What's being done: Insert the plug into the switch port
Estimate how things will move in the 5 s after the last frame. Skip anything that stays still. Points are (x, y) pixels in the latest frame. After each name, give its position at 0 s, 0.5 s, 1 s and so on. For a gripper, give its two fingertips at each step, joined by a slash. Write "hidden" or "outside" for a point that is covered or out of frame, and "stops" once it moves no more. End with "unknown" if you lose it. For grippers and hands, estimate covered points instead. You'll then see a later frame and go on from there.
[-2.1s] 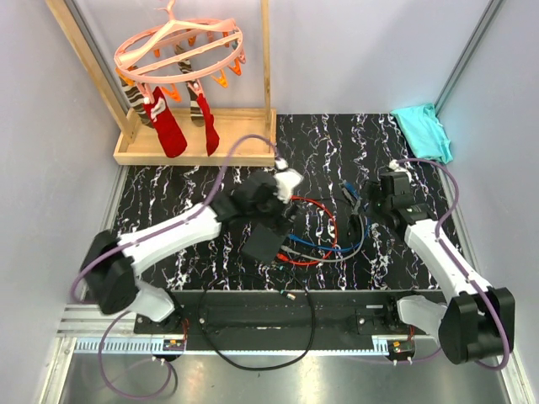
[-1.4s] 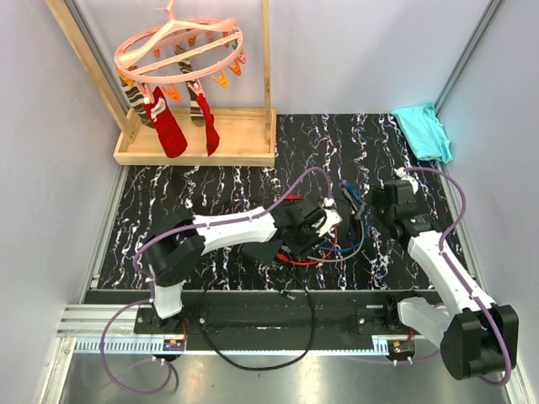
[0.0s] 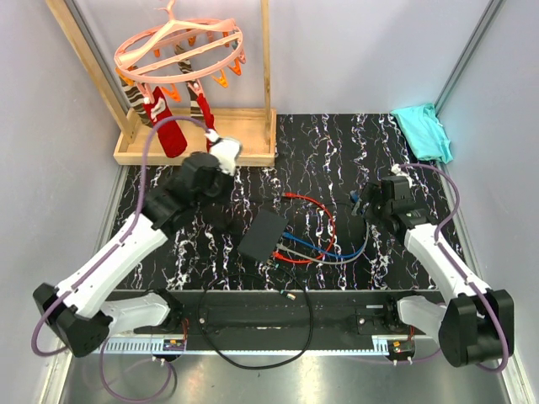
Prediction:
black network switch: (262, 236) (262, 236) (262, 236) (262, 236) (262, 236) (262, 236) (262, 236) (265, 236) (275, 238) (283, 240) (283, 240)
red ethernet cable: (309, 229) (309, 229) (309, 229) (309, 229) (309, 229) (309, 229) (309, 229) (311, 230) (320, 232) (326, 234) (326, 234)
blue ethernet cable: (337, 238) (337, 238) (337, 238) (338, 238) (339, 238) (339, 238) (339, 238) (341, 237) (351, 239) (359, 241) (359, 241)
grey ethernet cable: (334, 244) (334, 244) (335, 244) (335, 244) (335, 244) (335, 244) (335, 244) (338, 243) (350, 246) (359, 248) (359, 248)
long black ethernet cable: (256, 318) (256, 318) (256, 318) (256, 318) (256, 318) (256, 318) (256, 318) (258, 319) (267, 324) (273, 328) (273, 328)
thin black power cord with plug: (268, 203) (268, 203) (268, 203) (268, 203) (268, 203) (268, 203) (268, 203) (264, 206) (250, 217) (240, 226) (238, 227)
left gripper: (216, 207)/(229, 200) (202, 210)/(210, 192) (211, 219)/(213, 184) (234, 232)/(238, 203) (243, 239)/(250, 213) (247, 241)/(255, 216) (250, 243)/(258, 216) (255, 242)/(261, 211) (255, 226)/(253, 196) (248, 216)/(239, 186) (217, 227)/(207, 191)
right gripper: (362, 215)/(367, 187) (354, 214)/(364, 186) (353, 215)/(364, 187) (365, 205)/(372, 181) (360, 199)/(367, 178) (346, 199)/(355, 177) (341, 196)/(347, 176) (332, 189)/(335, 168) (297, 183)/(296, 161) (266, 192)/(260, 166) (247, 243)/(237, 214)

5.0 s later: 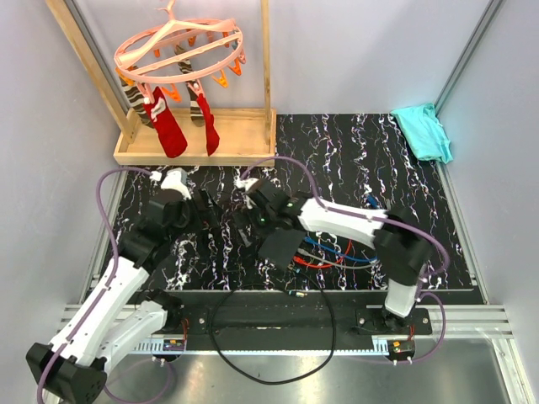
black network switch: (283, 240) (283, 240) (288, 238) (313, 205) (316, 201) (314, 199) (311, 202) (305, 213) (301, 218) stops
red ethernet cable: (326, 234) (326, 234) (329, 232) (354, 200) (356, 199) (353, 192) (345, 187) (326, 186) (315, 185) stops
blue ethernet cable: (359, 241) (359, 241) (363, 238) (387, 211) (384, 214) (377, 202) (369, 188) (358, 177) stops
grey ethernet cable: (359, 248) (359, 248) (364, 246) (386, 222) (384, 221) (383, 213) (380, 204) (376, 196) stops
long black ethernet cable: (273, 328) (273, 328) (277, 324) (294, 300) (295, 297) (302, 293) (315, 286) (341, 275) (351, 272) stops
left gripper: (216, 227)/(205, 191) (235, 232)/(230, 198) (230, 227)/(227, 192) (254, 222)/(254, 187) (292, 196)/(291, 164) (296, 206)/(296, 175) (295, 219)/(295, 187) (292, 230)/(292, 193) (271, 228)/(273, 197) (257, 225)/(260, 198) (256, 223)/(260, 198)
right gripper: (247, 245)/(236, 216) (281, 278)/(263, 250) (286, 273)/(269, 246) (321, 229)/(316, 200) (340, 197)/(336, 168) (326, 186)/(328, 159) (310, 182)/(314, 155) (299, 186)/(296, 158) (306, 196)/(304, 164) (318, 212)/(317, 179) (319, 220)/(319, 186)

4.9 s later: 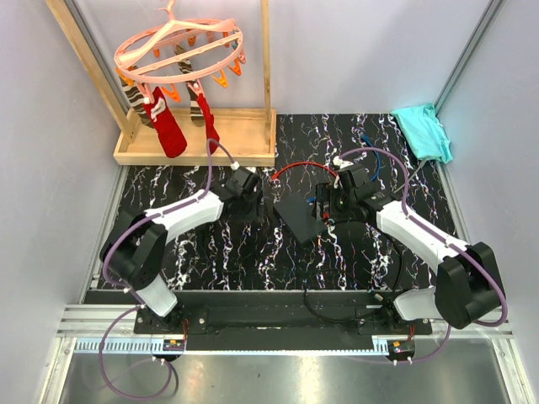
left gripper: (259, 222)/(262, 195) (239, 227)/(248, 210) (221, 231)/(235, 223) (213, 232)/(229, 230) (210, 231)/(225, 229) (209, 232)/(221, 231) (208, 234)/(217, 233) (209, 233)/(216, 233) (218, 232)/(224, 230) (255, 239)/(260, 236) (277, 243)/(282, 240)
right gripper: (319, 220)/(319, 186) (317, 221)/(318, 187) (316, 222)/(317, 188) (315, 223)/(317, 190) (316, 225)/(317, 191) (316, 225)/(317, 191) (316, 225)/(317, 191) (316, 225)/(317, 191) (318, 225)/(318, 191) (326, 212)/(331, 181) (322, 213)/(326, 181)

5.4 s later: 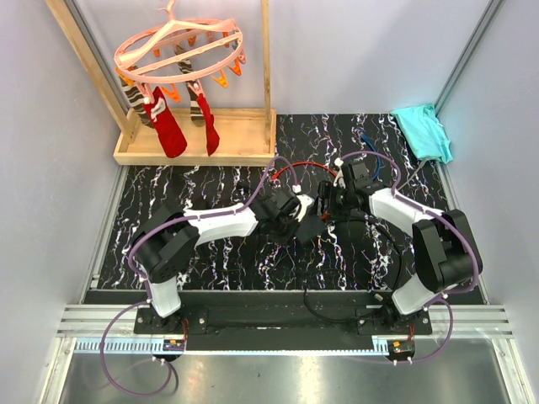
red ethernet cable: (312, 183) (312, 183) (312, 183) (312, 183) (312, 183) (311, 183) (308, 183) (305, 183) (298, 185) (309, 186) (327, 188)
blue ethernet cable: (355, 174) (355, 174) (355, 174) (355, 174) (355, 174) (354, 174) (353, 174) (352, 174) (348, 174) (352, 174) (367, 176)
left gripper: (284, 243)/(289, 241) (284, 244)/(289, 241) (284, 244)/(289, 242) (284, 243)/(289, 241) (284, 241)/(289, 239) (283, 241)/(288, 238) (282, 240)/(287, 238) (281, 240)/(286, 237) (280, 240)/(286, 237) (283, 240)/(289, 237) (290, 229)/(299, 207)
right gripper: (320, 216)/(323, 183) (320, 217)/(321, 184) (320, 217)/(321, 184) (320, 217)/(321, 184) (319, 217)/(320, 185) (319, 217)/(319, 186) (318, 217)/(317, 187) (317, 217)/(316, 187) (316, 216)/(313, 187) (318, 220)/(317, 189) (335, 208)/(341, 177)

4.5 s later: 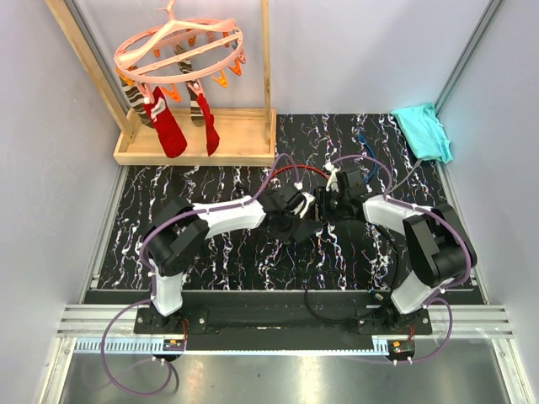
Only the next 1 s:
black network switch: (298, 219) (311, 215) (309, 215)
red ethernet cable: (309, 186) (327, 188) (326, 188)
blue ethernet cable: (352, 174) (367, 176) (367, 176)
left gripper: (283, 240)/(289, 237) (290, 229)/(299, 207) (182, 204)/(180, 172)
right gripper: (318, 220)/(318, 189) (336, 208)/(342, 177) (398, 190)/(409, 164)

